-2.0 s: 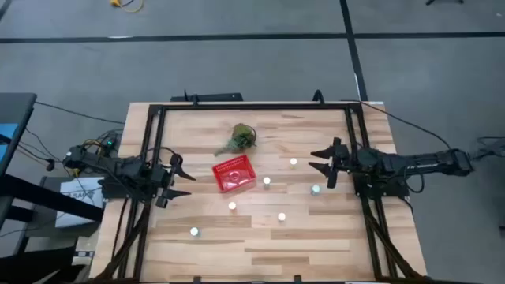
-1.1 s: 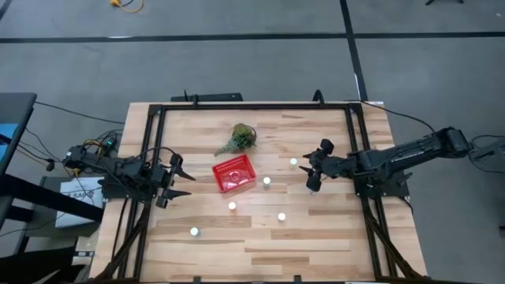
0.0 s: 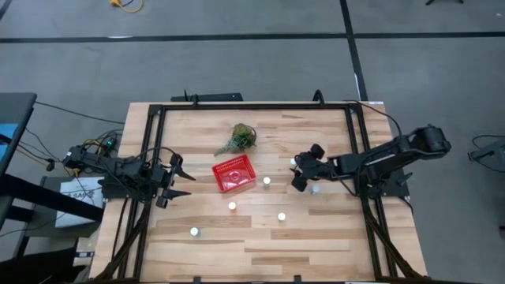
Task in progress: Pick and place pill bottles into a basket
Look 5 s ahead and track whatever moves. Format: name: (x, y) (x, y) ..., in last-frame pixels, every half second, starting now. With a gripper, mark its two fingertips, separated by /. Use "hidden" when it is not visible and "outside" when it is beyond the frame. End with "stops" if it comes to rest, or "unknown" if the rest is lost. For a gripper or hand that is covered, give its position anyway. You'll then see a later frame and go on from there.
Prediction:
white-capped pill bottle: (294, 163) (294, 163) (288, 161) (279, 159) (264, 168) (248, 176) stops
robot's right gripper: (290, 169)/(295, 159) (289, 170)/(294, 161) (288, 164)/(291, 160) (275, 159)/(277, 155) (255, 167)/(257, 163) (244, 180)/(245, 176) (244, 173)/(245, 168) (244, 172)/(246, 165) (243, 171)/(245, 164) (254, 178)/(256, 165) (266, 183)/(268, 170)

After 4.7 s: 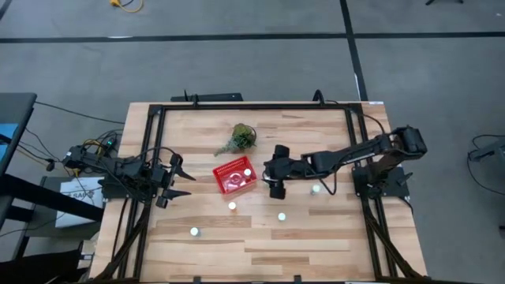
robot's right gripper: (262, 180)/(264, 166) (266, 184)/(268, 171) (265, 189)/(265, 176) (264, 188)/(265, 176) (263, 184)/(263, 179) (256, 187)/(255, 181) (259, 186)/(258, 179) (262, 187)/(262, 172) (260, 192)/(260, 176) (259, 189)/(259, 176) (259, 186)/(259, 181)

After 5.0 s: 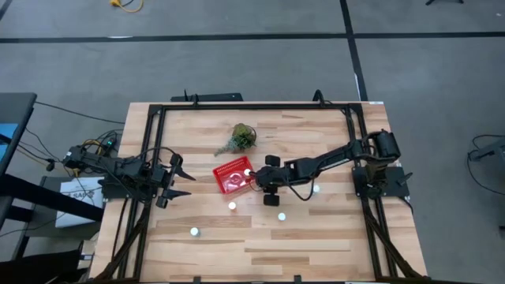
white-capped pill bottle: hidden hidden (243, 175) (238, 176) hidden hidden hidden hidden (241, 165) stops
robot's right gripper: (259, 186)/(259, 181) (257, 184)/(257, 179) (243, 177)/(243, 172) (234, 180)/(234, 174) (232, 177)/(231, 171) (237, 169)/(237, 164) (239, 166)/(239, 161) (239, 165)/(240, 160) (237, 167)/(239, 157) (252, 180)/(251, 168) (286, 192)/(286, 179)

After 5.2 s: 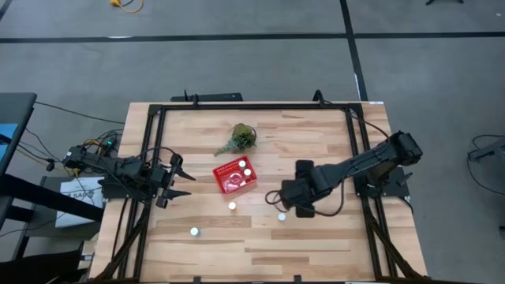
robot's right gripper: (298, 195)/(298, 183) (315, 192)/(317, 180) (314, 194)/(317, 183) (313, 192)/(315, 185) (299, 193)/(300, 187) (266, 177)/(267, 170) (249, 177)/(249, 171) (246, 182)/(245, 177) (245, 178)/(245, 172) stops

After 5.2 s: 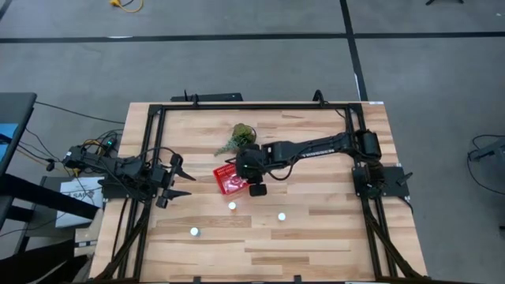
red plastic basket: (235, 176) (235, 176) (235, 176) (251, 172) stops
robot's right gripper: (245, 178)/(244, 172) (245, 181)/(244, 176) (243, 180)/(242, 175) (245, 180)/(243, 175) (243, 176)/(242, 170) (241, 177)/(239, 167) (260, 197)/(256, 185) (272, 216)/(268, 203) (276, 221)/(276, 207) (281, 224)/(282, 210) (278, 225)/(279, 211)

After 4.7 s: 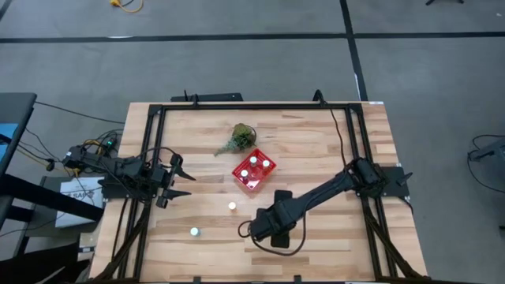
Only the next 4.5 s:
robot's right gripper: (280, 226)/(281, 212) (280, 224)/(281, 210) (281, 221)/(281, 214) (277, 216)/(277, 210) (270, 196)/(270, 190) (253, 179)/(254, 172) (252, 180)/(253, 174) (250, 181)/(251, 176) (252, 186)/(252, 181) (252, 188)/(252, 181)

